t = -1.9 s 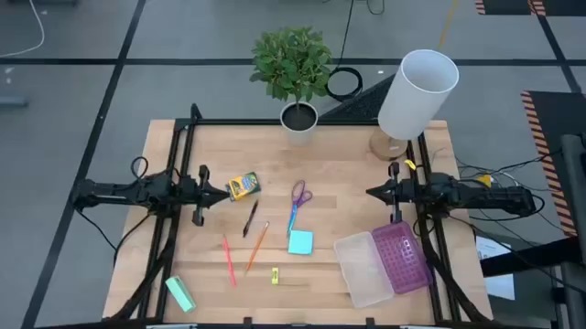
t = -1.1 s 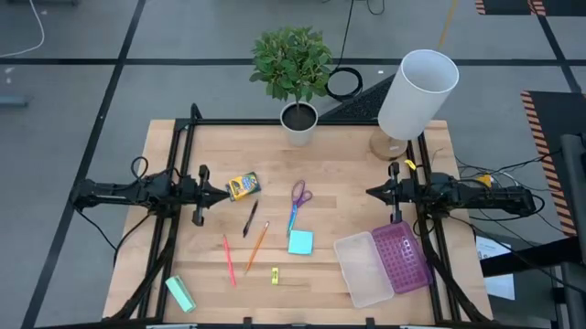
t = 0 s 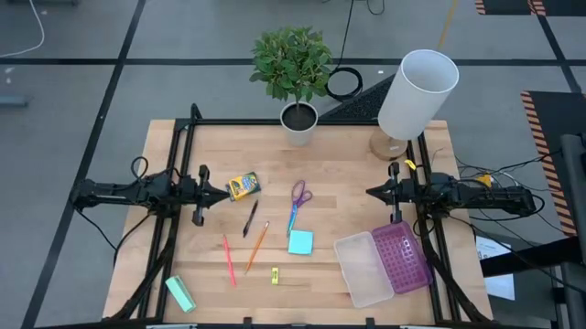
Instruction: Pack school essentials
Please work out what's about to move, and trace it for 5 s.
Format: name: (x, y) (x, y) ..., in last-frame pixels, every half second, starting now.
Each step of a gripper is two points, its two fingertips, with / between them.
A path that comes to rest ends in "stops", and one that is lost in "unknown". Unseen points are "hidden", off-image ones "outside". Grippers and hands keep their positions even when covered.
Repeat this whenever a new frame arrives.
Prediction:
robot's left gripper: (230, 196)/(230, 198) (230, 196)/(230, 198) (230, 196)/(230, 198) (230, 191)/(230, 193) (228, 181)/(228, 183) (214, 162)/(215, 164) (207, 130)/(207, 131) (222, 127)/(223, 128) (233, 131)/(233, 132) stops
robot's right gripper: (366, 193)/(366, 193) (366, 193)/(366, 193) (366, 193)/(366, 193) (366, 191)/(366, 191) (366, 187)/(366, 187) (366, 187)/(366, 187) (366, 187)/(366, 187) (366, 187)/(366, 187) (377, 177)/(377, 177) (390, 169)/(390, 169) (379, 154)/(379, 154)

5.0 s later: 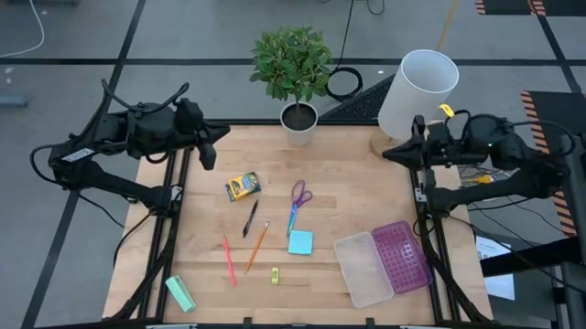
robot's left gripper: (231, 128)/(232, 129) (235, 147)/(235, 149) (235, 161)/(236, 162) (252, 178)/(253, 179) (245, 192)/(253, 197) (252, 205)/(260, 210) (246, 212)/(253, 217) (247, 216)/(254, 220) stops
robot's right gripper: (379, 154)/(379, 154) (353, 154)/(353, 154) (344, 156)/(344, 156) stops

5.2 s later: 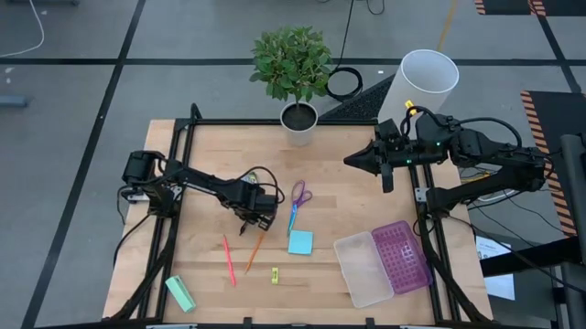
black pen: (250, 218) (253, 214) (252, 211) (253, 206) (251, 186) (257, 175) (272, 182) (279, 186) (282, 186) stops
robot's left gripper: (251, 216)/(253, 217) (254, 212)/(256, 213) (254, 209)/(255, 210) (254, 206)/(255, 208) (255, 181)/(255, 184) (258, 171)/(259, 174) (276, 180)/(276, 183) (285, 185)/(285, 188) stops
robot's right gripper: (344, 161)/(344, 161) (344, 161)/(344, 161) (344, 160)/(344, 160) (341, 163)/(341, 163) (340, 163)/(340, 163) (339, 161)/(339, 161) (327, 174)/(327, 171) (311, 192)/(311, 177) (304, 188)/(305, 175) (301, 186)/(302, 180) (302, 186)/(302, 183)

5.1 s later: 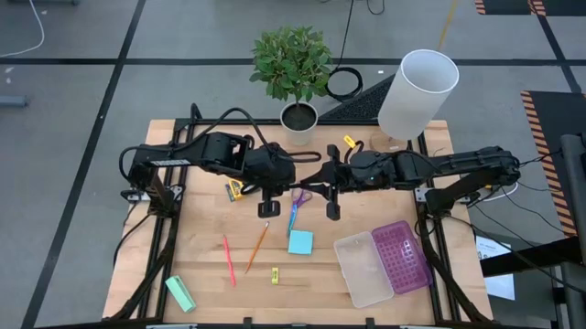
black pen: (287, 186) (303, 189) (346, 223) (368, 245) (376, 254) (379, 262) (377, 267) (368, 272) (356, 281) (353, 281) (350, 282)
robot's left gripper: (289, 184)/(289, 189) (287, 180)/(289, 199) (284, 180)/(288, 199) (286, 180)/(291, 198) stops
robot's right gripper: (302, 186)/(302, 183) (318, 188)/(318, 186) (363, 217)/(362, 215) (374, 234)/(375, 232) (375, 248)/(376, 246) (382, 253)/(383, 251) (372, 257)/(372, 256) (371, 265)/(371, 262) (370, 267)/(372, 262) (364, 267)/(366, 259) (365, 254)/(367, 247)

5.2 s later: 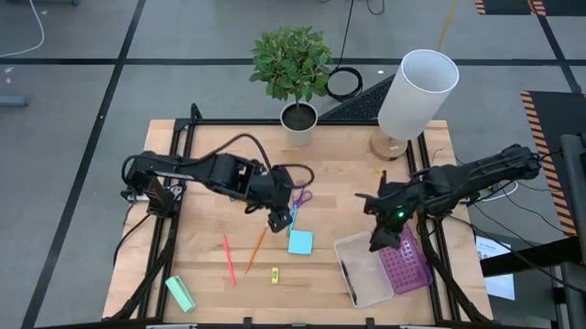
orange pencil: (257, 248) (257, 248) (257, 248) (257, 248) (257, 248) (257, 248) (257, 247) (260, 245) (267, 241) (274, 238) (297, 222)
robot's left gripper: (280, 193)/(289, 210) (257, 217)/(270, 229) (253, 228)/(266, 237) (254, 234)/(263, 239) (253, 239)/(261, 245) (252, 246)/(260, 253) (253, 246)/(258, 251) (257, 248)/(257, 249) (260, 245)/(261, 246) (271, 241)/(273, 243) (296, 230)/(298, 231)
robot's right gripper: (370, 249)/(371, 242) (370, 230)/(369, 222) (365, 221)/(363, 212) (364, 220)/(362, 212) (364, 221)/(362, 212) (365, 218)/(363, 209) (368, 216)/(366, 208) (368, 216)/(366, 208) (371, 215)/(368, 207) stops

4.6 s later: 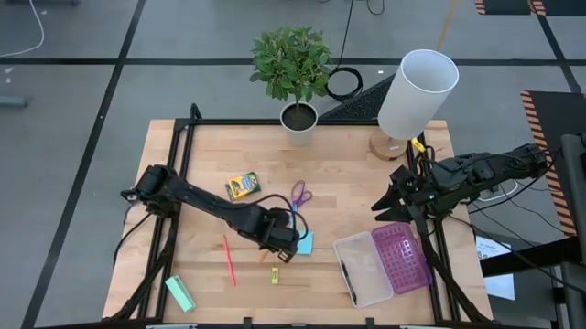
orange pencil: (276, 238) (302, 218) (329, 199) (349, 186) (360, 175) (362, 173) (363, 174) (365, 178) (369, 205) (371, 227) (369, 244)
robot's left gripper: (276, 241)/(277, 242) (301, 225)/(302, 226) (329, 202)/(330, 203) (353, 187)/(354, 188) (363, 178)/(364, 179) (363, 175)/(364, 176) (363, 176)/(364, 177) (359, 181)/(364, 187) (345, 207)/(352, 216) (321, 223)/(328, 233) (307, 237)/(314, 249)
robot's right gripper: (375, 218)/(372, 210) (373, 214)/(370, 206) (368, 213)/(365, 204) (365, 208)/(362, 199) (361, 206)/(357, 196) (356, 197)/(353, 188) (356, 193)/(356, 191) (362, 197)/(362, 196) (372, 223)/(371, 222) (375, 245)/(374, 244) (374, 268)/(375, 267)

